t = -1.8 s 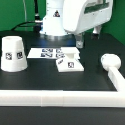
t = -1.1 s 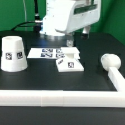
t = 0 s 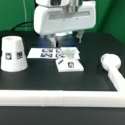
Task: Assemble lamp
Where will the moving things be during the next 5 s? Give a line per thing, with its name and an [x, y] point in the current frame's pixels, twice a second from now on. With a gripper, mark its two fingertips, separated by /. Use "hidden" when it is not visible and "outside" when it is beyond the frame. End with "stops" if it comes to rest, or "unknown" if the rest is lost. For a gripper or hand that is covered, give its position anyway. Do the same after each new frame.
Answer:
white lamp base: [70, 61] [70, 61] [70, 61] [70, 61] [69, 61] [71, 61] [78, 65] [87, 70] [90, 73] [92, 76] [98, 80]
gripper: [57, 47]/[75, 43] [59, 47]/[80, 45] [60, 49]/[81, 48] [60, 54]/[80, 52] [62, 53]/[77, 52] [62, 53]/[77, 52] [69, 56]/[86, 55] [81, 63]/[99, 62] [83, 64]/[100, 62] [85, 67]/[103, 65] [94, 74]/[114, 72]

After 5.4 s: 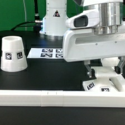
white lamp bulb: [111, 62] [111, 62] [111, 62] [111, 62] [111, 62] [111, 62] [111, 62] [111, 62] [111, 62] [110, 62] [108, 62]
gripper: [95, 76]/[115, 74] [91, 76]/[117, 73] [84, 59]/[109, 57] [98, 50]/[123, 48] [100, 51]/[124, 49] [104, 53]/outside [102, 55]/[124, 53] [100, 56]/[122, 55] [100, 57]/[121, 56] [99, 62]/[120, 61] [99, 65]/[120, 64]

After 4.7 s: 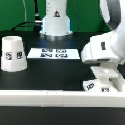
white lamp bulb: [109, 62] [107, 62] [106, 62] [107, 59] [108, 40] [110, 45] [109, 44] [108, 42] [109, 39] [110, 37] [108, 39]
gripper: [99, 63]/[120, 62] [99, 67]/[119, 66] [99, 67]/[116, 67] [98, 66]/[116, 65] [98, 46]/[117, 42] [101, 51]/[120, 47] [100, 42]/[121, 37] [97, 45]/[119, 41] [100, 32]/[124, 29] [101, 32]/[124, 30] [99, 31]/[123, 29]

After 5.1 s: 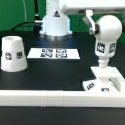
white lamp bulb: [107, 39] [109, 43] [109, 47] [108, 50] [107, 54] [105, 54] [103, 54] stops
gripper: [98, 33]/[122, 32] [101, 36]/[124, 35] [100, 41]/[122, 39] [100, 46]/[121, 44] [99, 48]/[121, 46] [97, 49]/[123, 46] [97, 43]/[123, 41] [96, 36]/[123, 34] [96, 37]/[123, 32] [96, 38]/[123, 33] [90, 44]/[116, 38]

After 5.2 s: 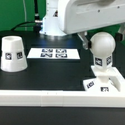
white lamp bulb: [103, 54] [104, 54] [104, 54] [105, 54] [106, 53] [107, 54] [108, 54] stops
gripper: [90, 47]/[116, 41] [92, 48]/[114, 43] [93, 48]/[114, 43] [93, 45]/[117, 44] [94, 43]/[118, 46] [101, 42]/[120, 47] [101, 42]/[118, 48] [97, 42]/[124, 47] [95, 44]/[124, 45] [96, 47]/[124, 44] [97, 48]/[120, 43]

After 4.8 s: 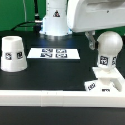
gripper: [97, 48]/[122, 44] [100, 48]/[117, 43] [107, 51]/[113, 43] [112, 52]/[107, 44] [116, 54]/[104, 45] [113, 53]/[105, 46] [107, 53]/[109, 46] [103, 52]/[113, 47] [99, 51]/[117, 48] [96, 50]/[119, 50] [95, 49]/[120, 51]

